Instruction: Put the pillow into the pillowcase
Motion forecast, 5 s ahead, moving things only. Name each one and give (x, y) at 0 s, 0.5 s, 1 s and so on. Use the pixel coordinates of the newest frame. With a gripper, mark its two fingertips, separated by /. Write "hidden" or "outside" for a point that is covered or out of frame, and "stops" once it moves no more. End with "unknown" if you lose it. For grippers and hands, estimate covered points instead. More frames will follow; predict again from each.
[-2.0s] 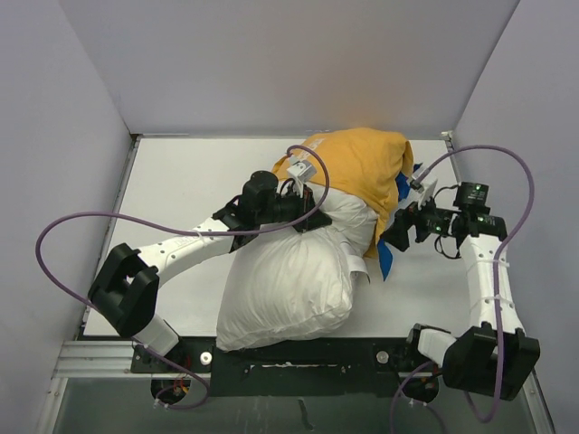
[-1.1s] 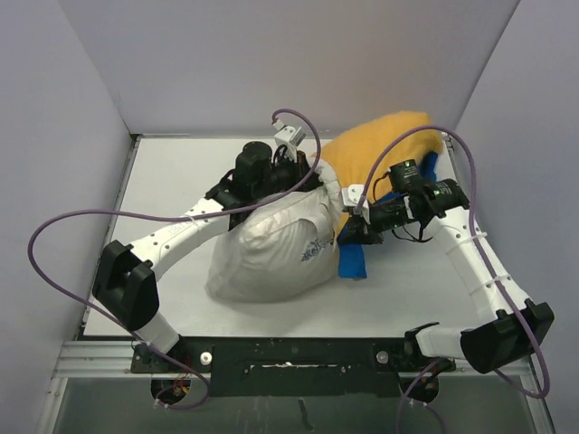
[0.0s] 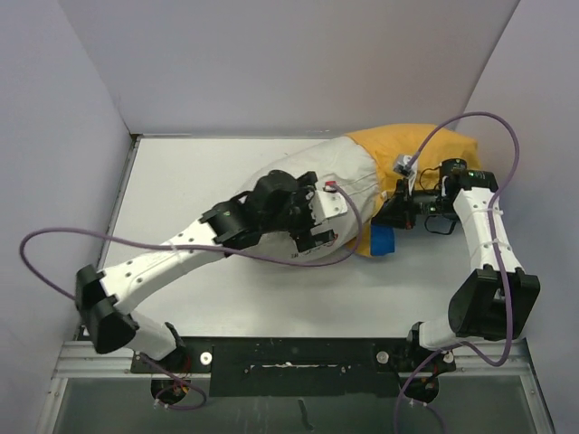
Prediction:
white pillow: (342, 194) (331, 203) (349, 222) (338, 239) (335, 221) (340, 193) (339, 184) (338, 182) (338, 182) (327, 187) (316, 192)
yellow and blue pillowcase: (409, 174) (409, 187) (369, 166) (288, 156) (270, 153) (258, 146) (262, 149) (265, 152) (265, 152) (249, 181) (233, 200)
robot's left gripper: (314, 197)/(325, 234) (327, 200)/(328, 202) (331, 183)/(332, 184) (335, 210)/(336, 211) (387, 199)/(389, 201) (367, 138)/(396, 149) (272, 183)/(294, 196) (261, 220)/(278, 212) (280, 202)/(281, 201) (300, 196)/(301, 195) (304, 230)/(305, 229)
robot's right gripper: (372, 221)/(372, 220) (330, 214)/(330, 212) (348, 155)/(348, 154) (287, 163)/(287, 162) (347, 138)/(350, 133) (421, 153)/(449, 138) (360, 221)/(367, 184) (326, 222)/(325, 187) (312, 210)/(314, 177) (310, 171)/(311, 169) (294, 208)/(299, 198)

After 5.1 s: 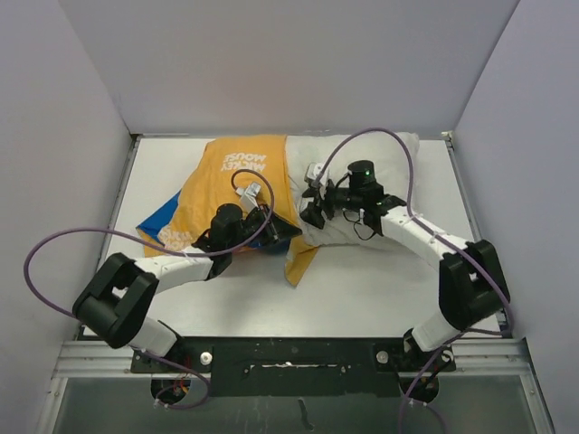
white pillow: (315, 193) (308, 202) (301, 207) (306, 196) (304, 201) (306, 199) (306, 205) (306, 211) (307, 216) (313, 213) (319, 212)
yellow and blue pillowcase: (232, 201) (223, 211) (212, 212) (229, 195) (225, 197) (224, 197) (224, 200) (223, 203) (224, 204) (237, 192) (249, 181)
robot's left gripper: (301, 231)/(302, 230) (281, 247)/(282, 247) (284, 258)/(286, 257) (305, 213)/(307, 213) (287, 251)/(295, 248) (257, 256)/(267, 255) (264, 146)/(285, 149) (272, 155)/(283, 160) (271, 159)/(283, 165) (274, 160)/(276, 161) (334, 153)/(336, 154)
robot's right gripper: (297, 217)/(303, 196) (302, 238)/(296, 209) (279, 222)/(279, 220) (287, 192)/(288, 191) (294, 234)/(297, 211) (329, 161)/(335, 127) (324, 183)/(324, 182) (321, 192)/(322, 191) (321, 192)/(322, 190) (321, 192)/(322, 190) (325, 171)/(326, 170)

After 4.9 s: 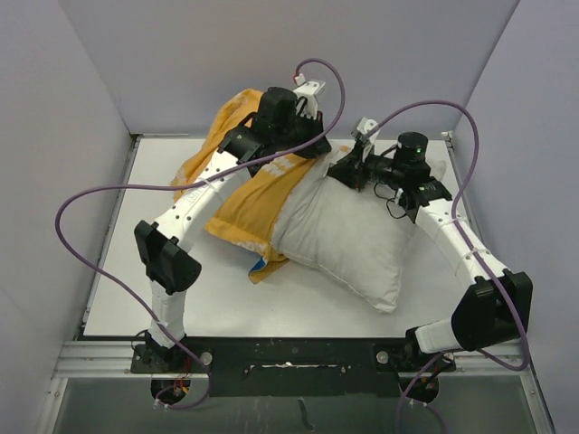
white pillow: (318, 210) (325, 226) (324, 235) (321, 229) (320, 217) (319, 204) (318, 201) (320, 200) (325, 197) (324, 205) (328, 204)
yellow and blue pillowcase: (248, 181) (257, 182) (256, 186) (254, 188) (254, 187) (255, 186) (255, 188) (256, 190) (262, 189) (250, 197) (251, 198)
robot's left gripper: (331, 149)/(333, 149) (317, 210)/(318, 210) (312, 213)/(313, 213) (344, 139)/(345, 140) (324, 224)/(324, 225) (297, 231)/(305, 239) (291, 160)/(318, 177) (304, 176)/(308, 179) (344, 151)/(346, 152) (324, 187)/(325, 187) (324, 186)/(325, 186)
robot's right gripper: (325, 171)/(326, 169) (341, 236)/(340, 213) (354, 209)/(363, 184) (338, 161)/(339, 159) (335, 214)/(336, 211) (328, 235)/(328, 232) (327, 233)/(327, 231) (327, 233)/(327, 230) (332, 200)/(333, 198) (334, 225)/(334, 210) (362, 210)/(365, 189)

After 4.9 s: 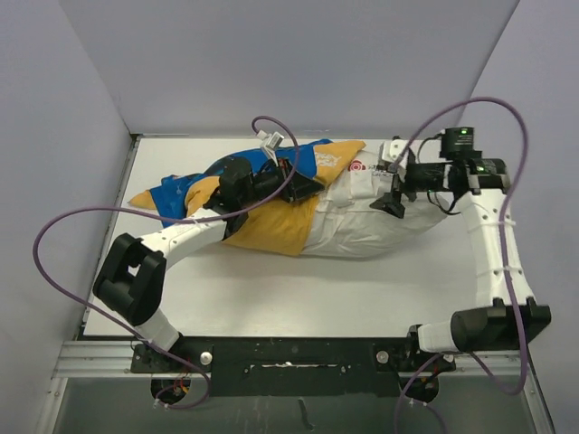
white pillow: (329, 204) (317, 199) (313, 219) (314, 215) (316, 197) (310, 207) (316, 174) (336, 195) (346, 226) stops
yellow and blue pillowcase: (250, 197) (259, 201) (244, 224) (246, 221) (253, 206) (250, 218) (258, 176) (282, 170) (292, 189) (288, 190) (287, 190)
robot's left gripper: (324, 186)/(324, 187) (359, 155)/(360, 156) (339, 193)/(339, 192) (337, 186)/(338, 186) (354, 159)/(354, 159) (349, 142)/(349, 142) (336, 102)/(337, 102) (339, 228)/(339, 229) (324, 264)/(335, 280) (317, 169)/(342, 190) (371, 175)/(393, 202)
robot's right gripper: (369, 205)/(375, 169) (339, 155)/(340, 153) (331, 212)/(334, 207) (373, 211)/(380, 170) (345, 174)/(346, 171) (337, 160)/(338, 158) (345, 133)/(347, 131) (343, 255)/(342, 251) (376, 284)/(375, 250) (425, 219)/(448, 205) (415, 223)/(433, 214)

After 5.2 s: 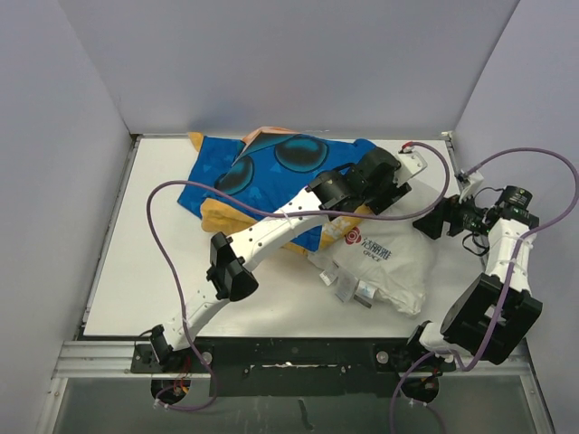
white pillow: (344, 222) (340, 214) (335, 209) (325, 214) (316, 220) (307, 226) (306, 230) (306, 230) (305, 227) (303, 221) (299, 217)
yellow and blue pillowcase: (286, 190) (288, 191) (287, 194) (276, 204) (265, 215) (255, 226) (253, 231) (252, 229) (246, 225) (235, 220) (226, 219)
robot's left gripper: (373, 181)/(385, 197) (394, 188)/(396, 190) (410, 199)/(411, 200) (384, 232)/(384, 233) (390, 242)/(390, 243) (362, 247)/(376, 260) (312, 165)/(348, 178) (329, 177)/(334, 180) (348, 102)/(350, 103) (359, 167)/(359, 168) (341, 319)/(346, 332)
robot's right gripper: (414, 223)/(431, 215) (401, 219)/(404, 217) (370, 192)/(371, 192) (436, 197)/(459, 180) (379, 193)/(390, 192) (368, 205)/(369, 204) (364, 211)/(366, 209) (364, 211)/(365, 209) (349, 151)/(351, 149) (356, 158)/(356, 154) (375, 279)/(372, 269)

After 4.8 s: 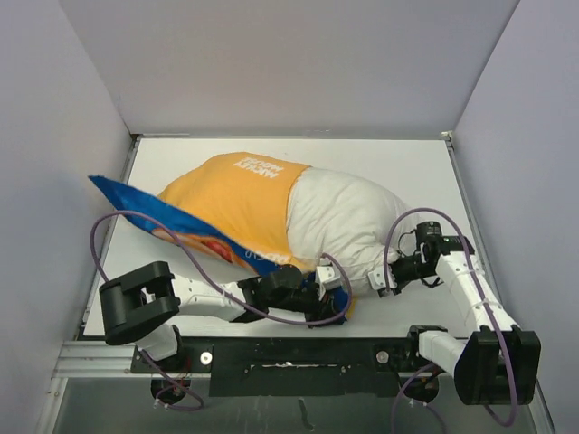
white pillow: (302, 217) (294, 217) (294, 221) (295, 226) (295, 230) (295, 230) (300, 231) (304, 232) (309, 233) stops
yellow and blue pillowcase: (228, 217) (222, 224) (222, 226) (222, 229) (222, 231) (222, 231) (227, 240) (233, 250) (239, 260) stops
robot's left gripper: (343, 317)/(344, 321) (304, 315)/(307, 334) (249, 272)/(267, 281) (261, 241)/(277, 244) (264, 248)/(273, 250) (264, 245)/(279, 247) (272, 247)/(273, 247) (320, 238)/(321, 238) (324, 271)/(325, 272) (328, 280)/(329, 281) (340, 226)/(341, 228)
robot's right gripper: (371, 276)/(370, 273) (388, 284)/(381, 257) (385, 259)/(383, 218) (329, 260)/(332, 231) (327, 241)/(330, 231) (327, 241)/(329, 232) (327, 241)/(328, 234) (321, 226)/(323, 222) (331, 255)/(332, 243) (332, 238)/(328, 201) (333, 201)/(334, 199)

